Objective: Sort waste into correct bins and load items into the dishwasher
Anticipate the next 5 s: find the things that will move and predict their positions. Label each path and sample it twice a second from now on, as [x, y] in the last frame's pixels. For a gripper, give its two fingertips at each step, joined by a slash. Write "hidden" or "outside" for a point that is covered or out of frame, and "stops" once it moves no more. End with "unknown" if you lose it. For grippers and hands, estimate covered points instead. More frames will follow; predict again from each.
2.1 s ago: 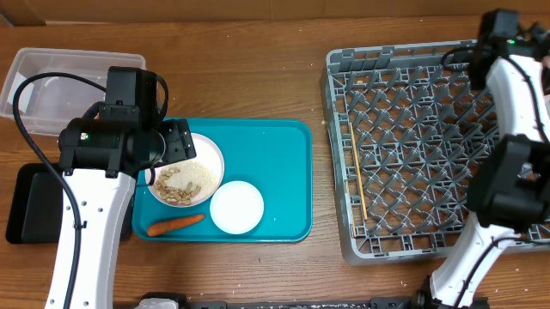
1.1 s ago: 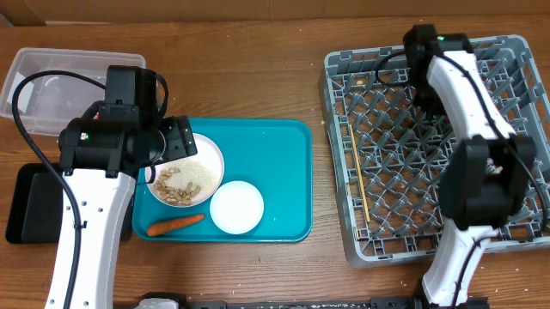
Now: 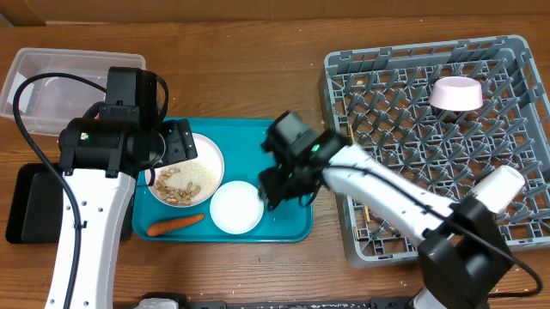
small white bowl: [236, 207] [258, 186] [279, 165] [360, 125] [480, 70] [455, 79] [430, 87] [428, 91] [432, 95] [432, 97] [416, 107]
robot's right gripper: [260, 199]/[282, 193] [260, 201]/[277, 198] [284, 198]/[284, 198] [445, 81]/[445, 81] [485, 93]/[485, 93] [466, 105]/[466, 105] [435, 106]/[436, 106] [448, 113]/[448, 113] [452, 108]/[453, 108] [449, 108]/[449, 108] [417, 126]/[423, 127]

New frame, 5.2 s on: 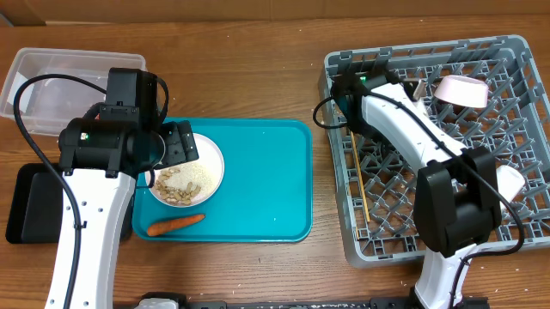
small white bowl: [410, 112] hidden hidden [397, 124] stops
pink plate: [185, 170] [185, 170] [185, 170] [185, 170] [185, 170] [187, 171] [193, 175] [185, 182] [177, 172] [163, 168] [125, 172]
rice and peanuts: [184, 184] [184, 184] [184, 184] [184, 184] [184, 184] [186, 184] [192, 188] [184, 194] [177, 185] [164, 182] [128, 187]
robot's left gripper: [145, 158]/[189, 146] [145, 158]/[189, 146] [144, 159]/[190, 146] [172, 164]/[212, 154] [210, 167]/[244, 159] [222, 167]/[244, 160] [231, 172]/[232, 172] [221, 179]/[221, 179] [217, 162]/[217, 162] [203, 159]/[203, 159] [158, 154]/[158, 154]
robot's right gripper: [413, 136]/[435, 139] [390, 110]/[435, 128] [354, 121]/[403, 124] [347, 130]/[395, 131] [383, 130]/[430, 140] [382, 131]/[429, 141] [382, 131]/[429, 141] [382, 133]/[429, 143] [383, 135]/[431, 145] [386, 137]/[434, 146] [387, 137]/[435, 147]

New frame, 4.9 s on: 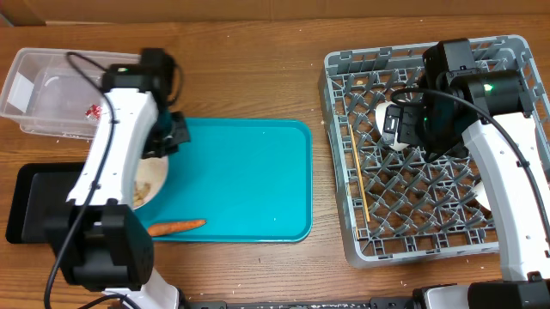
pink plate: [128, 172] [113, 174] [98, 176] [92, 168] [90, 162] [103, 156] [137, 147] [201, 138] [237, 155] [248, 161] [243, 161]
rice and peanuts: [132, 185] [115, 192] [99, 198] stops
robot's left gripper: [166, 154]/[166, 154] [135, 156]/[135, 156] [106, 153]/[106, 153] [86, 145]/[86, 145] [82, 141]/[82, 141] [84, 140]/[84, 140] [108, 135]/[108, 135] [228, 131]/[228, 131] [282, 153]/[283, 154] [242, 160]/[281, 162] [122, 152]/[168, 129]
robot's right gripper: [387, 137]/[435, 146] [387, 139]/[436, 149] [387, 139]/[436, 149] [387, 140]/[436, 149] [387, 140]/[436, 150] [387, 140]/[436, 150] [387, 140]/[436, 150] [387, 140]/[436, 150] [388, 141]/[436, 151] [387, 139]/[435, 148] [307, 119]/[350, 117]

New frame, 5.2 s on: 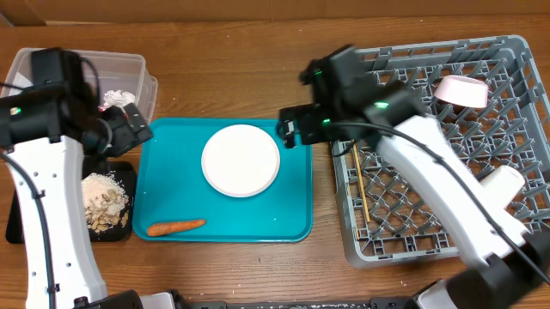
pink plate: [241, 160] [238, 166] [252, 163] [334, 126] [416, 88] [479, 61] [465, 76] [452, 91] [444, 100] stops
robot's left gripper: [99, 164]/[143, 135] [92, 167]/[135, 137] [92, 167]/[135, 137] [92, 168]/[135, 137] [92, 168]/[135, 137] [92, 168]/[135, 137] [92, 167]/[135, 137] [92, 167]/[135, 137] [109, 176]/[151, 146] [164, 218]/[199, 190] [170, 234]/[198, 203]
robot's right gripper: [276, 135]/[317, 129] [254, 167]/[288, 163] [279, 169]/[280, 169] [394, 82]/[394, 82] [513, 82]/[514, 82] [493, 106]/[493, 106] [464, 114]/[464, 114] [395, 115]/[439, 130] [320, 144]/[363, 139] [317, 151]/[358, 143] [318, 153]/[360, 144]

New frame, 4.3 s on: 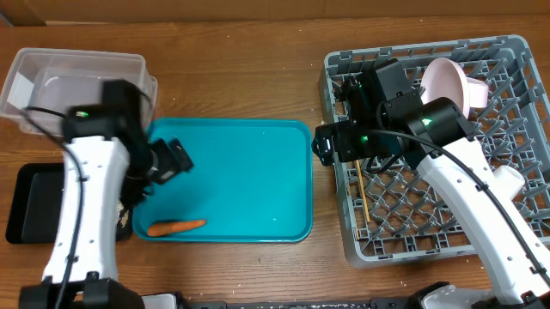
carrot: [176, 227] [176, 227] [176, 220] [178, 211] [179, 203] [172, 197] [142, 182] [116, 200] [92, 221] [89, 233] [89, 235]
robot's left gripper: [148, 200]/[188, 173] [169, 234]/[198, 203] [169, 231]/[195, 201] [169, 221]/[186, 201] [168, 215]/[181, 200] [168, 210]/[173, 205] [133, 178]/[138, 172] [75, 212]/[77, 205] [83, 224]/[87, 212] [87, 215]/[103, 185] [161, 158]/[202, 147]
robot's right gripper: [315, 148]/[356, 140] [318, 152]/[360, 144] [318, 153]/[360, 144] [319, 153]/[360, 144] [319, 154]/[361, 145] [320, 155]/[362, 147] [321, 157]/[363, 148] [322, 157]/[364, 148] [322, 157]/[364, 149] [321, 155]/[363, 146] [325, 109]/[365, 110]

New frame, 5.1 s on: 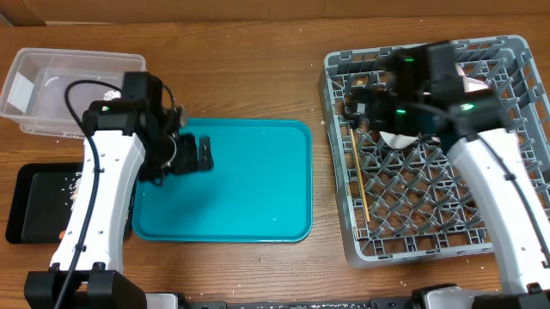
robot's left gripper: [169, 175]/[211, 167] [167, 209]/[207, 203] [138, 210]/[192, 213] [144, 250]/[196, 251] [144, 250]/[196, 251] [145, 250]/[196, 251] [145, 250]/[196, 251] [145, 250]/[196, 251] [145, 250]/[196, 251] [146, 221]/[196, 223] [152, 184]/[198, 185]
robot's right gripper: [347, 113]/[387, 121] [392, 161]/[435, 175] [415, 180]/[462, 191] [417, 191]/[464, 202] [424, 191]/[472, 201] [419, 166]/[464, 169] [396, 174]/[439, 172] stops

